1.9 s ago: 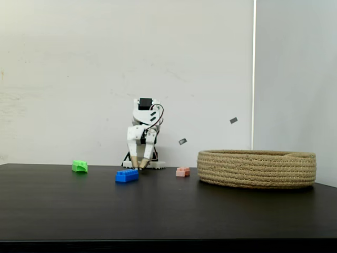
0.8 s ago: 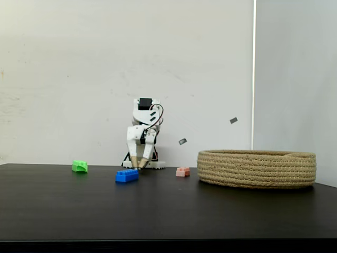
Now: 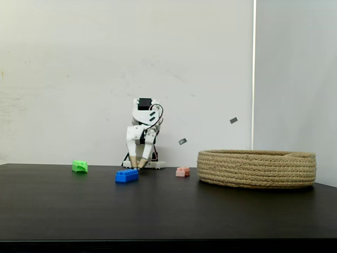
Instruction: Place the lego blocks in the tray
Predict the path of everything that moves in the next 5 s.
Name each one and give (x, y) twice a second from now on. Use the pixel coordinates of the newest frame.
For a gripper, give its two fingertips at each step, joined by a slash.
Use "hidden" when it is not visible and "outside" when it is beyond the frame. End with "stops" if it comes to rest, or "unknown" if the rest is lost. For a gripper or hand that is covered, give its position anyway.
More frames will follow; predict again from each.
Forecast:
pink lego block: (183, 172) (183, 172) (183, 172) (183, 172) (183, 172) (183, 172) (183, 172) (183, 172) (180, 164) (194, 134) hidden
gripper: (137, 172)/(137, 172) (137, 172)/(138, 172) (138, 165)/(143, 164) (153, 158)/(172, 155) (164, 156)/(183, 153) (172, 164)/(193, 160) (172, 172)/(193, 170) (173, 179)/(193, 178) (175, 180)/(182, 180) (183, 129)/(190, 127) (218, 123)/(226, 120)

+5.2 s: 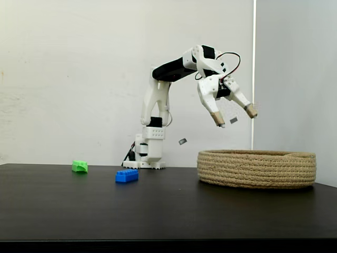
blue lego block: (127, 176) (127, 176) (127, 176) (124, 175) (122, 175) (123, 170) (149, 136) (223, 115) hidden hidden hidden
gripper: (224, 129)/(254, 119) (184, 129)/(210, 123) (118, 145)/(142, 142) (112, 170)/(138, 168) (118, 182)/(143, 181) (120, 188)/(127, 187) (142, 144)/(150, 143) (215, 120)/(222, 119) (231, 136)/(262, 129) (201, 123)/(234, 116) (150, 115)/(179, 112)

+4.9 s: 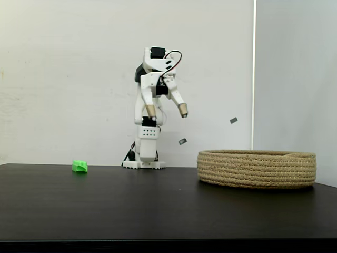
green lego block: (79, 167) (79, 167) (79, 167) (79, 167) (79, 167) (80, 167) (76, 166) (64, 166) (80, 152) (165, 108) hidden
gripper: (159, 117)/(189, 113) (118, 117)/(148, 117) (86, 129)/(112, 134) (85, 146)/(115, 154) (74, 144)/(105, 157) (69, 162)/(100, 172) (62, 168)/(89, 178) (56, 177)/(64, 180) (70, 161)/(78, 164) (154, 100)/(164, 100) (226, 132)/(234, 128)

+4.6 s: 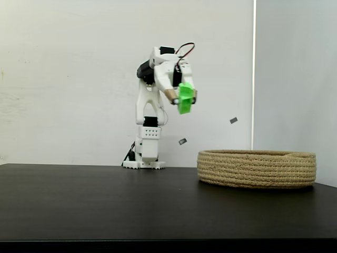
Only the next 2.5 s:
gripper: (176, 98)/(185, 96) (229, 138)/(238, 135) (212, 138)/(245, 127) (139, 125)/(156, 122) (133, 160)/(148, 159) (137, 173)/(153, 174)

